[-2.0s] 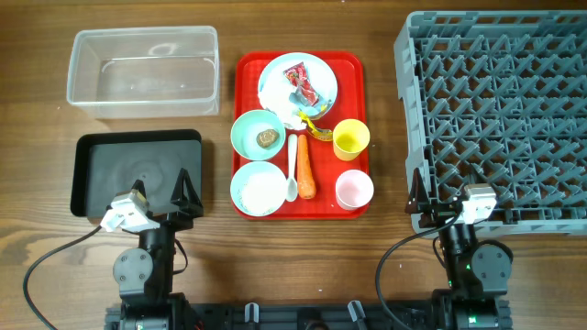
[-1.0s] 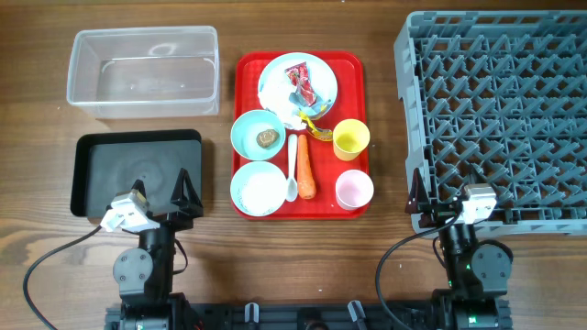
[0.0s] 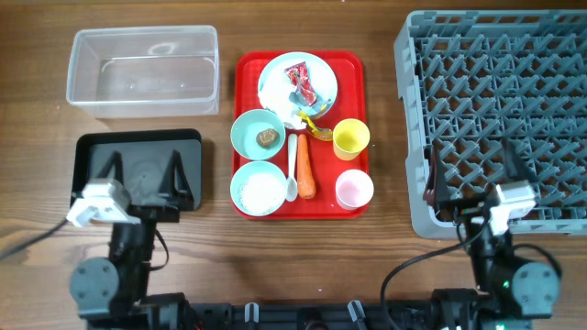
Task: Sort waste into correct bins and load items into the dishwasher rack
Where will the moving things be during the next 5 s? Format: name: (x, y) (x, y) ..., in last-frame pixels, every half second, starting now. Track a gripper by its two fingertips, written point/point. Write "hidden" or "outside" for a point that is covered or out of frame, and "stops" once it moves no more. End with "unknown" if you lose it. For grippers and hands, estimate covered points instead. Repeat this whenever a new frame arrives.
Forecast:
yellow cup: (350, 139) (350, 139) (350, 139) (350, 139) (350, 137) (325, 109) (294, 74) (304, 78) (304, 73) (302, 66) (306, 72)
yellow foil wrapper: (316, 121) (316, 121) (316, 121) hidden hidden hidden (321, 144) (327, 162) stops
robot's left gripper: (120, 151)/(174, 150) (158, 103)/(209, 97) (212, 120)/(257, 119) (305, 114)/(339, 118) (331, 129)/(339, 130) (316, 95)/(316, 95) (274, 77)/(274, 77) (287, 77)/(287, 77) stops
robot's right gripper: (436, 147)/(502, 136) (415, 74)/(471, 52) (395, 84)/(436, 74) (413, 92)/(461, 94) (418, 95)/(465, 98) (415, 98)/(465, 101) (356, 78)/(358, 55) (303, 102)/(301, 83) (299, 95)/(299, 78) (301, 83)/(300, 64) (307, 74)/(305, 50)

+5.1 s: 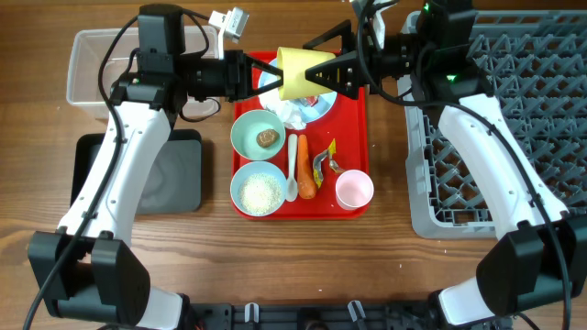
yellow cup: (306, 73) (307, 76) (305, 80) (307, 65) (307, 59) (335, 44) (428, 34) (524, 87) (544, 159) (524, 181) (511, 191)
robot's left gripper: (288, 78)/(288, 78) (287, 77)/(287, 77) (287, 68)/(287, 68) (288, 61)/(288, 61) (288, 55)/(288, 55) (287, 56)/(289, 55) (278, 63)/(286, 56) (229, 97)/(256, 78) (221, 112)/(251, 95) (227, 123)/(260, 109) (227, 124)/(259, 110)
robot's right gripper: (307, 74)/(305, 51) (309, 77)/(308, 61) (308, 82)/(306, 60) (308, 80)/(307, 62) (308, 79)/(307, 66) (327, 65)/(326, 52) (408, 41)/(417, 45) (517, 103)/(538, 120) (529, 167)/(554, 189) (511, 177)/(534, 199) (497, 189)/(520, 210)

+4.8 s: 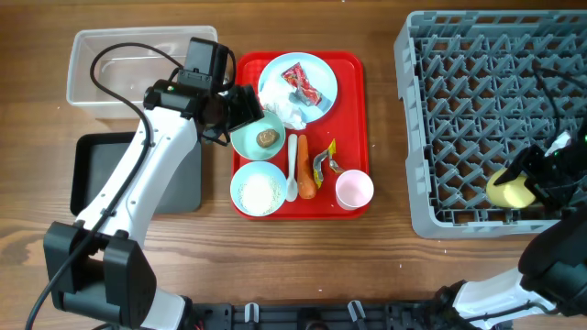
yellow cup: (512, 189) (511, 195) (508, 201) (502, 205) stops
pink cup: (354, 190) (354, 190) (354, 190) (353, 190) (349, 189) (345, 188) (324, 105) (310, 93) (295, 81) (288, 77) (250, 95)
red candy wrapper: (302, 83) (302, 83) (302, 83) (302, 83) (302, 83) (302, 83) (302, 83) hidden hidden hidden (325, 84)
robot's left gripper: (227, 124)/(259, 110) (227, 124)/(259, 110) (227, 128)/(258, 114) (226, 128)/(258, 115) (281, 138)/(313, 143) (336, 182)/(345, 185) (314, 108)/(314, 108) (303, 92)/(303, 92) (287, 80)/(287, 80) stops
robot's right gripper: (498, 186)/(520, 206) (496, 192)/(519, 213) (493, 198)/(515, 220) (505, 174)/(537, 205) (511, 117)/(553, 142) (511, 111)/(555, 135) (461, 100)/(496, 106) (320, 85)/(334, 71) (300, 96)/(311, 82) (293, 94)/(300, 84) (326, 68)/(333, 63)

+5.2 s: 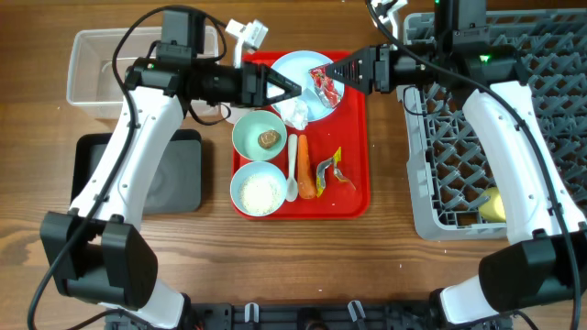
pink cup: (234, 104) (241, 99) (252, 99) (267, 98) (274, 95) (298, 112) (335, 161) hidden hidden (335, 152) (342, 163)
yellow foil wrapper: (333, 171) (333, 171) (333, 171) (333, 171) (333, 171) (333, 173) (335, 181) (338, 186) (338, 184) (336, 187) (331, 198)
light blue plate: (305, 86) (305, 86) (305, 86) (321, 86) stops
red candy wrapper: (325, 84) (325, 84) (325, 84) (338, 83) stops
crumpled white napkin: (289, 104) (289, 104) (291, 104) (309, 104) (310, 104) (311, 104) hidden (309, 105) stops
robot's left gripper: (292, 91)/(299, 90) (226, 97)/(257, 96) (238, 89)/(274, 93) (260, 87)/(280, 91) (255, 81)/(277, 85) (279, 84)/(301, 90) (335, 154)/(354, 167) (341, 125)/(361, 139) (313, 128)/(351, 151) (205, 83)/(255, 79) (205, 84)/(255, 81)
robot's right gripper: (327, 72)/(337, 68) (335, 83)/(361, 81) (337, 83)/(364, 81) (338, 85)/(365, 83) (342, 87)/(371, 85) (348, 86)/(380, 85) (382, 78)/(416, 84) (382, 82)/(416, 89) (383, 85)/(418, 93) (321, 127)/(362, 127) (322, 145)/(348, 144)

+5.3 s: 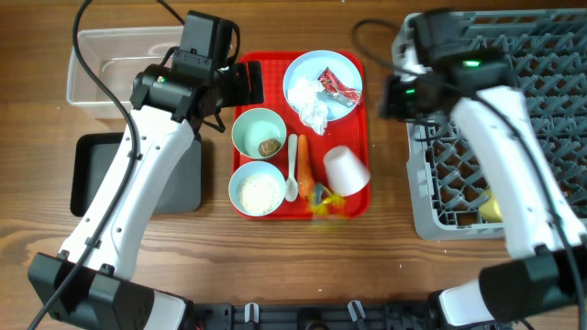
pink cup: (346, 171) (340, 184) (333, 200) (327, 190) (315, 111) (316, 92) (318, 84) (320, 80) (321, 80) (379, 90) (484, 118)
yellow foil wrapper: (327, 205) (290, 235) (283, 241) stops
robot's left gripper: (205, 84)/(255, 81) (265, 124)/(308, 125) (316, 184)/(342, 190) (353, 204)/(353, 204) (296, 79)/(296, 79) (313, 88)/(313, 88) (314, 81)/(314, 81) (313, 77)/(313, 77) (315, 79)/(315, 79) (314, 75)/(317, 75) (266, 80)/(294, 74)
robot's right gripper: (382, 107)/(405, 112) (382, 105)/(416, 111) (406, 101)/(441, 109) (406, 101)/(441, 109) (347, 89)/(358, 79) (324, 92)/(325, 84) (320, 105)/(321, 96) (318, 88)/(320, 79) (319, 86)/(319, 78) (359, 71)/(366, 71) (449, 84)/(475, 96)

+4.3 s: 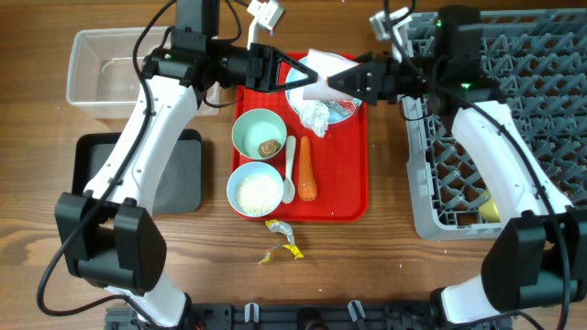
pink cup: (330, 76) (435, 105) (540, 134) (552, 164) (552, 189) (554, 201) (557, 202) (560, 203) hidden hidden hidden
yellow foil wrapper: (283, 241) (283, 241) (283, 241) (283, 241) (283, 241) (283, 241) (283, 241) (283, 241) (251, 158) (208, 46) hidden
robot's left gripper: (315, 78)/(316, 78) (286, 76)/(307, 72) (255, 87)/(285, 81) (242, 88)/(272, 83) (240, 88)/(270, 83) (239, 88)/(270, 83) (230, 103)/(268, 98) (228, 124)/(264, 123) (274, 245)/(302, 251) (258, 74)/(258, 74) (174, 41)/(217, 30)
robot's right gripper: (330, 81)/(331, 74) (390, 85)/(410, 92) (533, 117)/(560, 139) (553, 166)/(579, 191) (570, 170)/outside (545, 175)/(574, 216) (412, 97)/(458, 103) (315, 157)/(354, 153) (407, 121)/(445, 137) stops

